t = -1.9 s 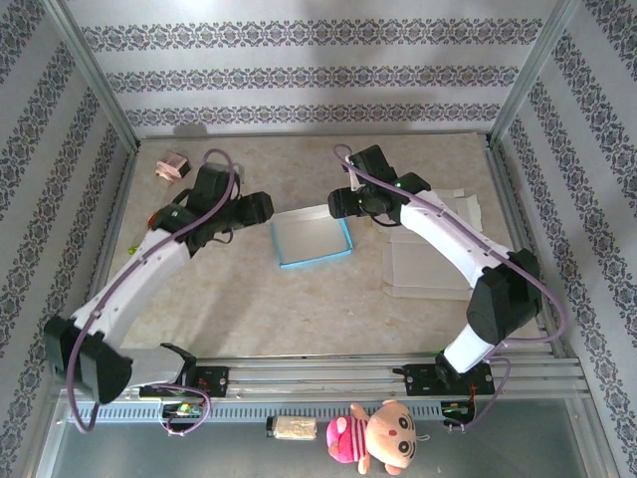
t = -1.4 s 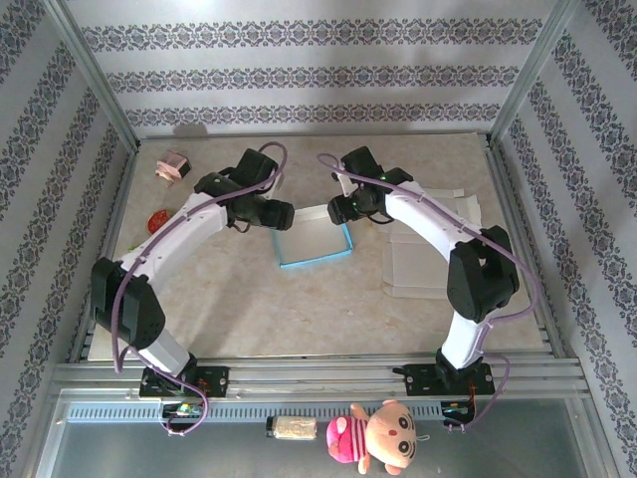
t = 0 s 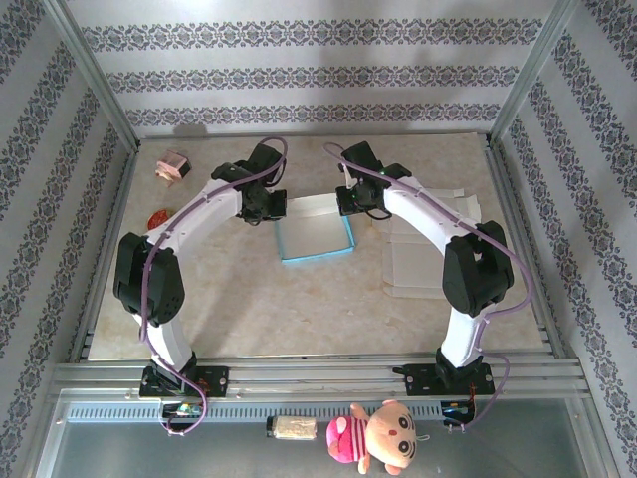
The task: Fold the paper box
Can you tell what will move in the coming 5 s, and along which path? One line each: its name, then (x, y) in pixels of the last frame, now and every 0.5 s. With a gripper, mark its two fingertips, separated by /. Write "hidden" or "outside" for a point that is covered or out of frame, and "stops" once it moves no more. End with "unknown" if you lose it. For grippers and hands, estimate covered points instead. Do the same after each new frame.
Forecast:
blue paper box: (314, 229) (316, 224) (313, 230) (311, 236) (310, 238) (310, 238) (309, 238) stops
robot's left gripper: (276, 215)/(277, 215) (278, 207)/(278, 207) (280, 221)/(280, 221) (276, 233)/(289, 230) (272, 249)/(293, 244) (260, 215)/(284, 209) (262, 224)/(281, 218) (268, 252)/(279, 248) (260, 223)/(280, 216) (273, 243)/(278, 241) (266, 246)/(282, 239)
robot's right gripper: (346, 205)/(348, 205) (347, 200)/(349, 199) (347, 214)/(349, 214) (334, 226)/(346, 224) (333, 235)/(355, 232) (339, 202)/(365, 200) (339, 216)/(355, 215) (336, 248)/(349, 247) (336, 221)/(354, 221) (334, 239)/(348, 240) (332, 240)/(341, 241)

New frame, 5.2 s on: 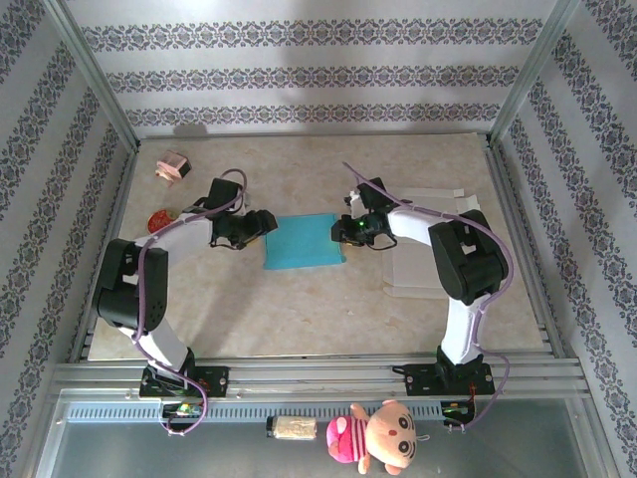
blue paper box: (303, 242) (304, 240) (304, 239) (305, 230) (299, 217) (292, 213) (293, 212) (288, 220) (292, 240) (300, 255) (300, 254)
robot's left gripper: (258, 238)/(275, 229) (263, 246)/(276, 232) (273, 242)/(280, 227) (285, 229)/(287, 221) (275, 209)/(278, 202) (272, 215)/(276, 207) (272, 209)/(275, 201) (225, 179)/(247, 170) (212, 216)/(240, 224) (219, 222)/(244, 231) (236, 248)/(257, 249)
robot's right gripper: (332, 239)/(338, 241) (337, 238)/(340, 239) (338, 237)/(340, 239) (338, 234)/(344, 238) (300, 238)/(324, 213) (301, 245)/(309, 214) (306, 227)/(310, 213) (307, 222)/(308, 210) (311, 250)/(310, 239) (310, 244)/(311, 223) (341, 232)/(354, 224)

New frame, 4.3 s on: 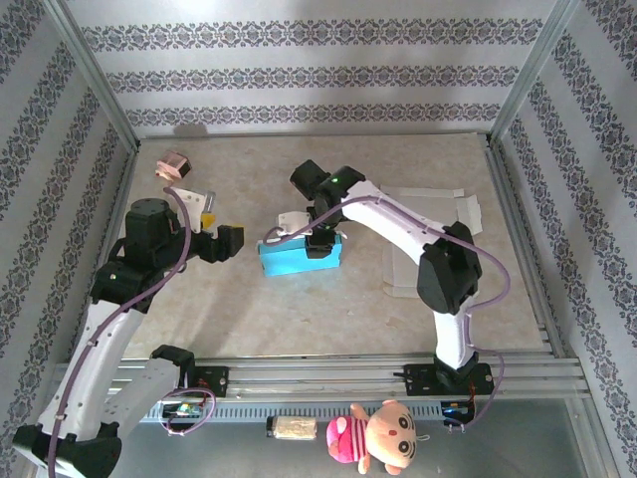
robot's left gripper: (216, 219)/(243, 229) (227, 234)/(248, 236) (233, 250)/(254, 250) (237, 252)/(254, 253) (242, 253)/(252, 253) (251, 245)/(257, 245) (259, 246)/(259, 246) (259, 246)/(259, 246) (259, 246)/(259, 246) (259, 248)/(261, 248) (254, 248)/(266, 246)
robot's right gripper: (312, 253)/(310, 235) (325, 221)/(337, 207) (340, 237)/(348, 233) (341, 237)/(344, 235) (340, 236)/(341, 235) (340, 236)/(341, 235) (339, 233)/(341, 233) (338, 233)/(339, 233) (337, 235)/(338, 235) (336, 234)/(338, 234) (330, 239)/(338, 236)

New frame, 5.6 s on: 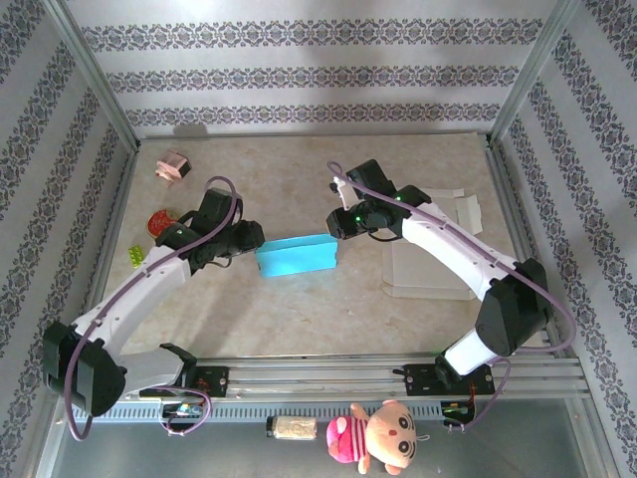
blue paper box: (297, 256) (297, 255) (297, 254) (297, 255) (298, 257) (300, 257) (302, 282) (298, 278) (283, 256) (275, 230) (267, 189)
robot's left gripper: (248, 240)/(260, 236) (255, 252)/(260, 250) (246, 245)/(261, 240) (250, 250)/(261, 243) (255, 254)/(263, 249) (259, 257)/(267, 252) (244, 292)/(261, 284) (265, 296)/(279, 291) (246, 262)/(267, 256) (234, 254)/(246, 249) (232, 188)/(239, 184)
robot's right gripper: (331, 227)/(338, 225) (335, 245)/(340, 243) (334, 229)/(346, 226) (331, 231)/(339, 231) (335, 243)/(343, 243) (333, 239)/(340, 239) (345, 288)/(365, 284) (322, 295)/(339, 295) (305, 266)/(321, 266) (300, 250)/(312, 250) (289, 176)/(298, 178)

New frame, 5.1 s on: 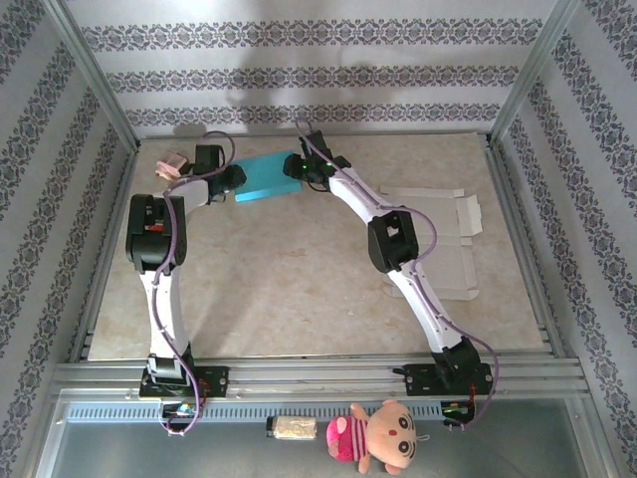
flat white cardboard box blank: (427, 242) (427, 242) (427, 242) (428, 241) (389, 217) (328, 249) (328, 248) (328, 246) (334, 224) (339, 207) (339, 205)
robot's left gripper: (232, 181)/(241, 177) (210, 169)/(235, 159) (271, 228)/(298, 228) (250, 250)/(280, 250) (214, 238)/(244, 226) (208, 263)/(237, 247) (248, 278)/(261, 268) (264, 278)/(272, 269) (274, 255)/(274, 255) (274, 202)/(274, 202) (277, 212)/(277, 212)
robot's right gripper: (288, 168)/(298, 170) (290, 147)/(316, 147) (359, 176)/(390, 169) (372, 204)/(376, 202) (335, 206)/(336, 206) (288, 287)/(290, 274) (289, 240)/(301, 225) (290, 245)/(303, 229) (295, 236)/(309, 220) (316, 204)/(329, 169) (298, 175)/(289, 142)

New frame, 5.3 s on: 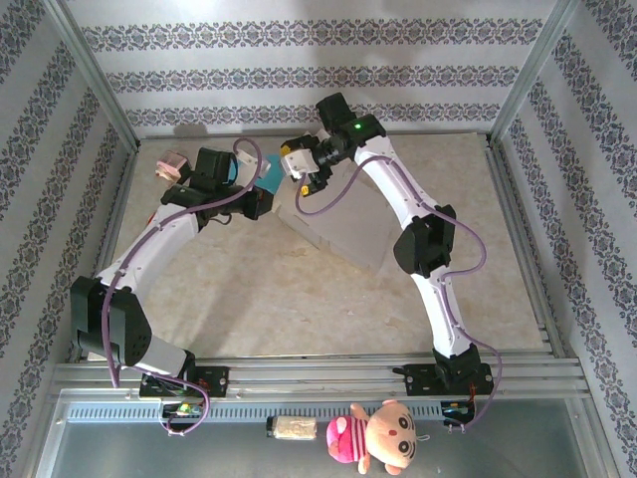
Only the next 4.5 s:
flat white cardboard box blank: (339, 204) (338, 212) (327, 222) (309, 230) (308, 231) (312, 235) (315, 238) (316, 239) (312, 218) (312, 206)
robot's left gripper: (274, 201)/(274, 201) (274, 203)/(274, 203) (268, 202)/(268, 202) (241, 192)/(265, 199) (222, 215)/(246, 210) (259, 212)/(261, 212) (267, 210)/(268, 210) (268, 207)/(268, 207) (263, 201)/(271, 205) (247, 200)/(258, 189)
robot's right gripper: (298, 189)/(285, 160) (296, 189)/(286, 171) (289, 183)/(286, 177) (292, 178)/(292, 177) (309, 187)/(309, 187) (313, 191)/(314, 188) (326, 204)/(334, 182) (335, 199)/(339, 189) (332, 191)/(333, 191) (332, 183)/(333, 182)

